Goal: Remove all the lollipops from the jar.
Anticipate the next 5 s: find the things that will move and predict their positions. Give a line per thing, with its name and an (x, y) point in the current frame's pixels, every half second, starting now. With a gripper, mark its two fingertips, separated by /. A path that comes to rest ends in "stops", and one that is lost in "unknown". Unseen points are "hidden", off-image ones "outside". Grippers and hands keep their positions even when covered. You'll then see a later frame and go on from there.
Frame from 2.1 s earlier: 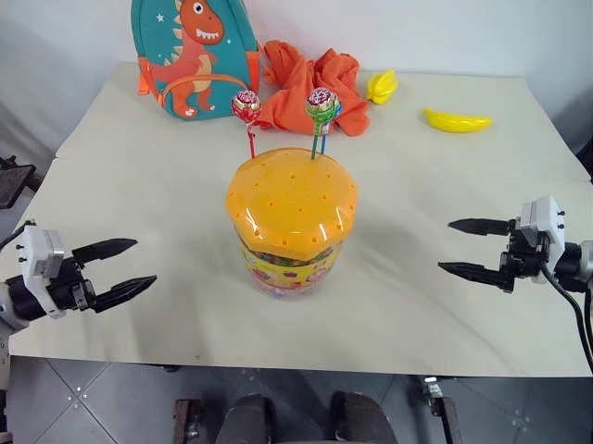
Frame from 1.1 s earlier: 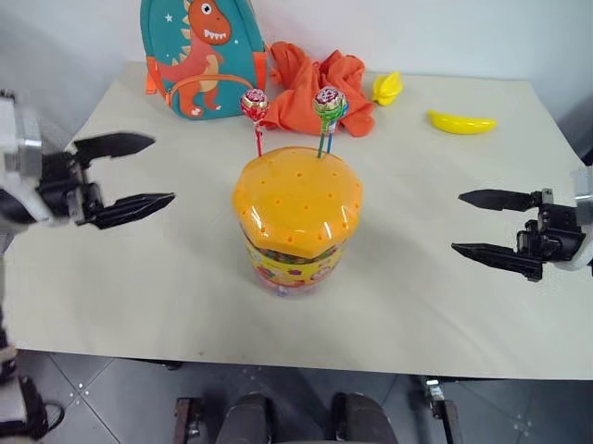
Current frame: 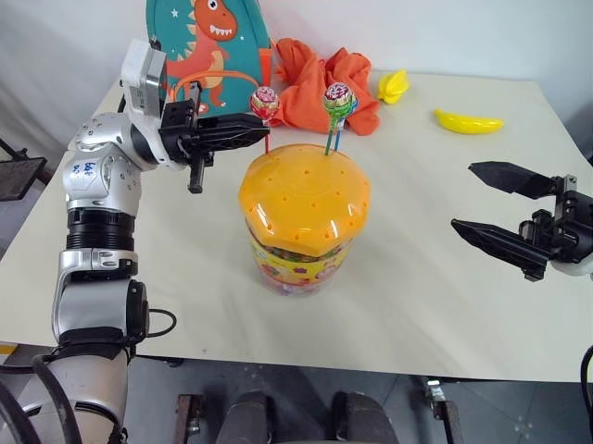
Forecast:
red lollipop: (265, 117) (263, 30) (188, 90) (123, 186) (78, 243) (59, 240) stops
blue lollipop: (342, 117) (342, 117) (341, 118) (344, 118) (345, 118) (339, 118) (333, 119) (330, 119) (328, 118) (326, 110) (389, 141)
green lollipop: (335, 114) (335, 114) (334, 114) (338, 114) (339, 115) (332, 115) (325, 115) (319, 115) (317, 115) (318, 107) (323, 108)
candy jar with orange lid: (303, 217) (303, 217) (301, 217) (304, 217) (305, 217) (299, 217) (294, 218) (291, 219) (289, 219) (296, 216) (299, 216)
left gripper: (266, 122)/(271, 130) (266, 32)/(271, 40) (192, 93)/(196, 98) (132, 192)/(134, 196) (107, 218)/(111, 228) (171, 126)/(194, 154) (188, 106)/(201, 152) (177, 129)/(183, 186) (169, 140)/(173, 203) (174, 138)/(180, 200) (168, 147)/(170, 207)
right gripper: (468, 166)/(451, 221) (476, 152)/(458, 208) (460, 162)/(450, 217) (441, 175)/(439, 229) (431, 175)/(431, 230) (429, 146)/(421, 202) (393, 122)/(381, 173) (350, 112)/(338, 156) (322, 107)/(310, 140) (315, 120)/(308, 129) (379, 150)/(374, 156)

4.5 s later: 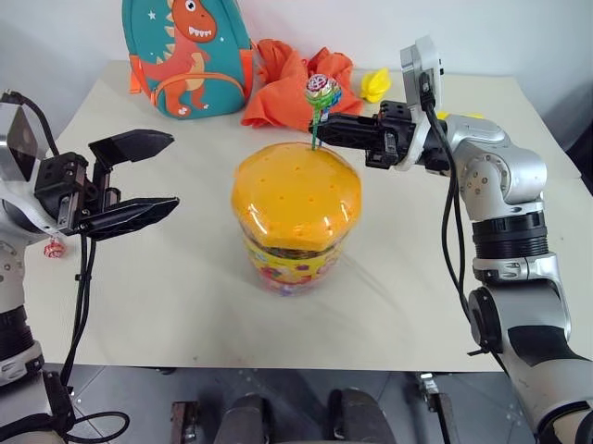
blue lollipop: (326, 110) (389, 141) (451, 172) (481, 217) (483, 247) (468, 252) (466, 255) (467, 256) (466, 256) (463, 255) (461, 254)
green lollipop: (318, 107) (323, 108) (328, 110) (331, 109) (331, 109) (328, 109) (330, 109) (330, 109) (354, 70) (441, 86) (519, 213)
left gripper: (174, 138)/(180, 200) (168, 147)/(170, 207) (163, 156)/(161, 214) (156, 160)/(155, 217) (155, 159)/(155, 217) (152, 150)/(152, 208) (146, 136)/(149, 194) (158, 146)/(162, 202) (166, 147)/(169, 205) (172, 149)/(176, 202) (173, 158)/(185, 197)
right gripper: (315, 120)/(308, 129) (379, 150)/(374, 156) (443, 179)/(440, 183) (475, 221)/(471, 224) (478, 243)/(475, 246) (477, 151)/(448, 181) (370, 120)/(361, 165) (300, 119)/(299, 152) (323, 71)/(321, 78) (417, 81)/(415, 85) (510, 217)/(506, 220)

